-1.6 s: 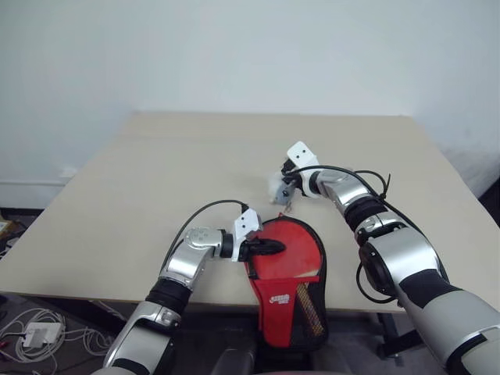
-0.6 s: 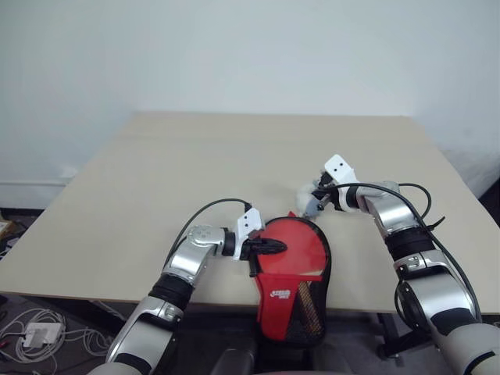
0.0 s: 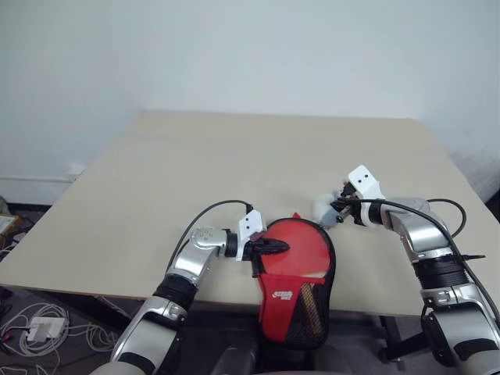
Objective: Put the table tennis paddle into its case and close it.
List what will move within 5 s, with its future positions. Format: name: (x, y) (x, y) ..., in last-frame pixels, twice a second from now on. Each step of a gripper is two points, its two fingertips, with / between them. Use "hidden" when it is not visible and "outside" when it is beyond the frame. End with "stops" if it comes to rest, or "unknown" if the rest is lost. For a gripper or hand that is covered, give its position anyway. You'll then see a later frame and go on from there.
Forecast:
blue and white plush keychain: (328, 209) (339, 218) (350, 226) (354, 229) (351, 228) (355, 231) (362, 235) (367, 244) stops
right gripper: (330, 204)/(331, 201) (339, 214)/(343, 209) (349, 223)/(355, 216) (351, 222)/(366, 204) (337, 209)/(348, 187) (343, 220)/(352, 202) (354, 234)/(361, 215) (361, 250)/(366, 230) (360, 256)/(362, 238) (362, 252)/(362, 245) (361, 252)/(361, 245)

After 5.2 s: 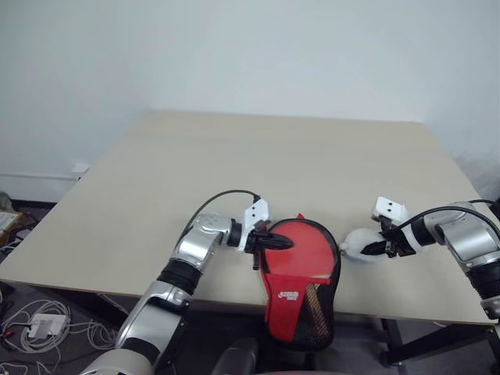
red and black paddle case: (301, 280) (300, 280) (300, 280) (300, 281) (300, 281) (302, 284) (304, 285) (302, 283) (300, 282) (299, 281) (302, 261)
blue and white plush keychain: (365, 245) (363, 245) (363, 248) (368, 271) (372, 295) (376, 353) (370, 371) (359, 345) (340, 348) (321, 352) (345, 313)
left gripper: (294, 244)/(291, 241) (311, 244)/(309, 241) (311, 246)/(309, 243) (311, 247)/(308, 244) (310, 248)/(308, 245) (308, 252)/(305, 248) (311, 253)/(309, 250) (309, 245)/(305, 242) (268, 229)/(255, 220) (228, 213)/(205, 198) (229, 216)/(206, 201)
right gripper: (360, 252)/(361, 245) (359, 252)/(359, 245) (359, 256)/(359, 249) (365, 280)/(364, 271) (372, 304)/(370, 292) (378, 370)/(375, 357) (373, 373)/(370, 373) (384, 316)/(355, 266) (342, 275)/(336, 243) (300, 234)/(316, 220) (311, 219)/(322, 210)

